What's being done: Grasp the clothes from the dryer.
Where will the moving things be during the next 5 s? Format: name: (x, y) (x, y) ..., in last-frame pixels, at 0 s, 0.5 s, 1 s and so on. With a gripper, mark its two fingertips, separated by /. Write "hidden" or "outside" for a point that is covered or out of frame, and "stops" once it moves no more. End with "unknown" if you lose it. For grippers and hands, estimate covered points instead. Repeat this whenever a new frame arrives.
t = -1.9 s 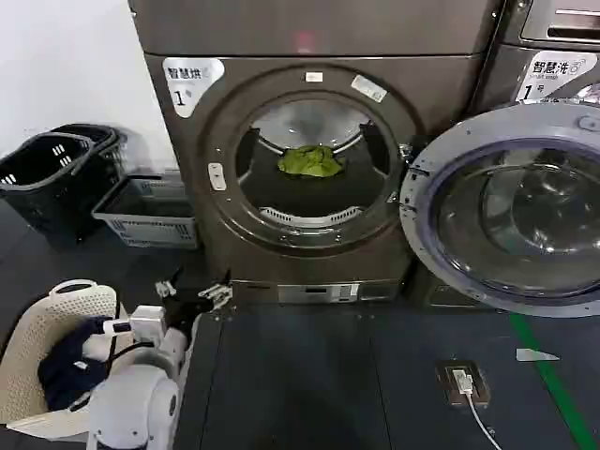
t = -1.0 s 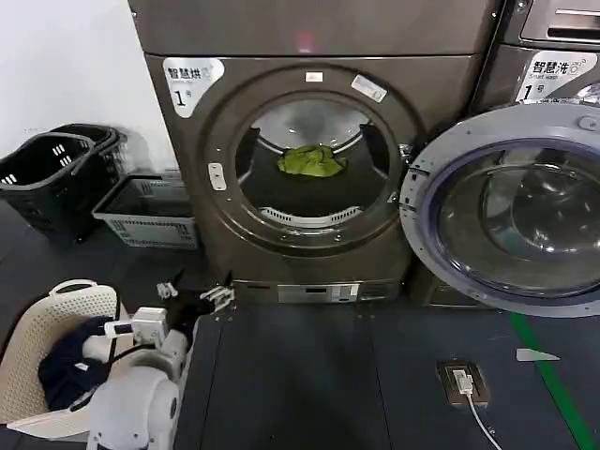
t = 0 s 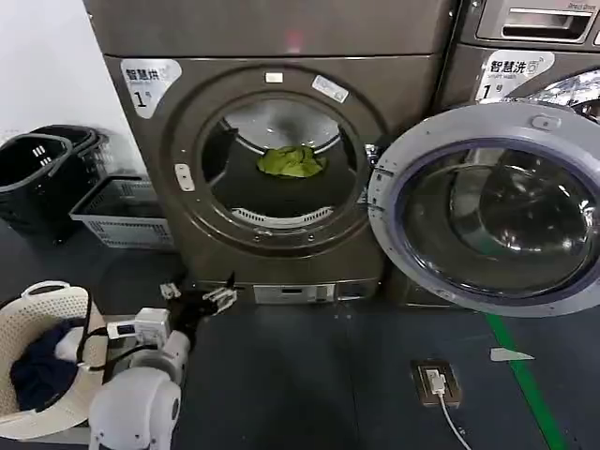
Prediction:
green cloth: (291, 162) (278, 162) (267, 162) (262, 162) (261, 166) (261, 170) (261, 176) (260, 183) (258, 191) hidden hidden

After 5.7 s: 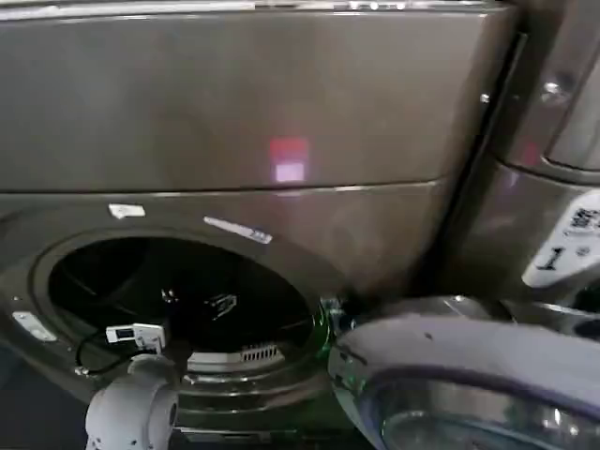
black two-finger gripper: (186, 273)/(233, 278) (186, 273)/(233, 278) (188, 273)/(234, 278) (201, 275)/(240, 279) (215, 273)/(249, 276) (217, 268)/(249, 271) (215, 263)/(245, 265) (212, 257)/(240, 260) (210, 253)/(237, 256) (209, 251)/(235, 254) (214, 250)/(228, 252)

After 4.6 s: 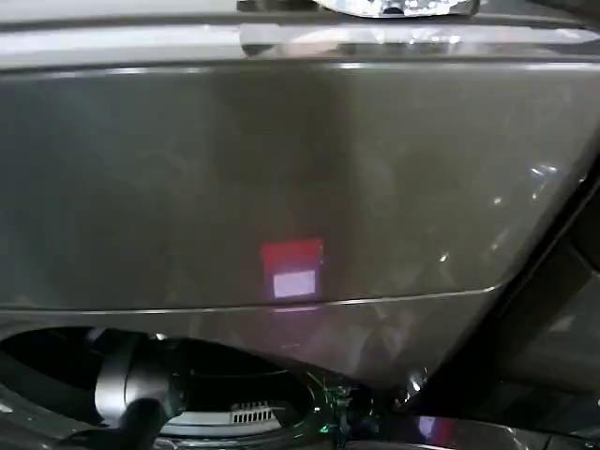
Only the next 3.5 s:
black two-finger gripper: (209, 250)/(234, 253) (216, 250)/(226, 251) (220, 249)/(224, 250) (222, 251)/(226, 252) (228, 261)/(232, 262) (233, 270)/(237, 271) stops

